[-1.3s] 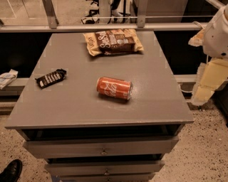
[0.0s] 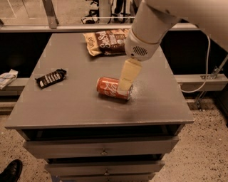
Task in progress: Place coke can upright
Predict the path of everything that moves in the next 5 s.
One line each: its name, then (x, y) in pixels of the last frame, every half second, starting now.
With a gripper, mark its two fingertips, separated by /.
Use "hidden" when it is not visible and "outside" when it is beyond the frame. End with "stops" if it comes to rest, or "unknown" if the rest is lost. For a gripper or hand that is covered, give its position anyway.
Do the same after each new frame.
red coke can: (114, 88) (114, 88) (114, 88) (116, 86) (116, 82) (120, 67) (126, 55) (131, 51) (134, 52) (134, 56) (133, 64)
robot gripper: (122, 93)/(126, 77) (106, 97)/(113, 80) (98, 101)/(106, 83) (101, 95)/(108, 81) (102, 89)/(108, 77) (104, 70)/(110, 60) (109, 53)/(114, 43) (119, 48)/(122, 36) (124, 50)/(128, 35) (126, 56)/(131, 39) (125, 64)/(128, 47)

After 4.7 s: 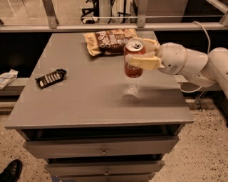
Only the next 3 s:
red coke can: (134, 58) (132, 67) (129, 75) (128, 79) stops
robot gripper: (126, 58)/(131, 41) (124, 67)/(127, 50) (121, 75)/(124, 60) (121, 78)/(124, 63) (121, 80)/(124, 64) (131, 87)/(130, 59) (159, 89)/(152, 50)

